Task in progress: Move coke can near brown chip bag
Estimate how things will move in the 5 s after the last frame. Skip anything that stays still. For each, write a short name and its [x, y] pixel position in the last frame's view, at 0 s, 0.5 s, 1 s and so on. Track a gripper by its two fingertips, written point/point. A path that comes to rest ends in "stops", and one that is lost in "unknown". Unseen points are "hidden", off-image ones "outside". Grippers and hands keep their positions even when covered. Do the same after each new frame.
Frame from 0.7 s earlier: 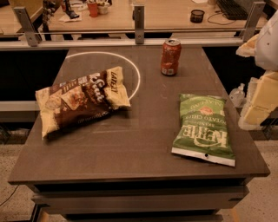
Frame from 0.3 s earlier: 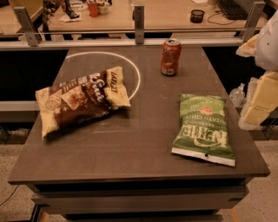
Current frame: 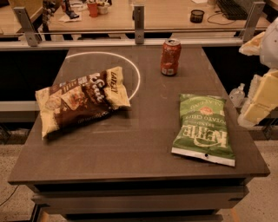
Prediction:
robot gripper with yellow fingers: [243, 123]/[241, 50] [241, 121]/[258, 55] [233, 117]/[265, 60] [223, 110]/[265, 64] [218, 104]/[263, 65] [214, 99]/[261, 66] [203, 91]/[251, 66] [190, 83]/[239, 65] [182, 78]/[226, 60] [173, 73]/[212, 55] [163, 71]/[199, 52]

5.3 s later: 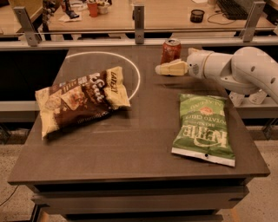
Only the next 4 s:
red coke can: [171, 57] [170, 58] [168, 58] [167, 56] [163, 55] [151, 63] [142, 74] [134, 78] [129, 84]
brown chip bag: [83, 101] [83, 101] [83, 101] [83, 101] [83, 101] [83, 101] [83, 101] [79, 101] [75, 102]
robot gripper with yellow fingers: [157, 70]/[190, 51] [156, 65]/[175, 52] [157, 62]/[166, 53] [156, 60]/[165, 51] [151, 59]/[160, 49] [139, 69]/[149, 57] [130, 81]/[139, 67] [122, 86]/[132, 71] [117, 91]/[127, 76]

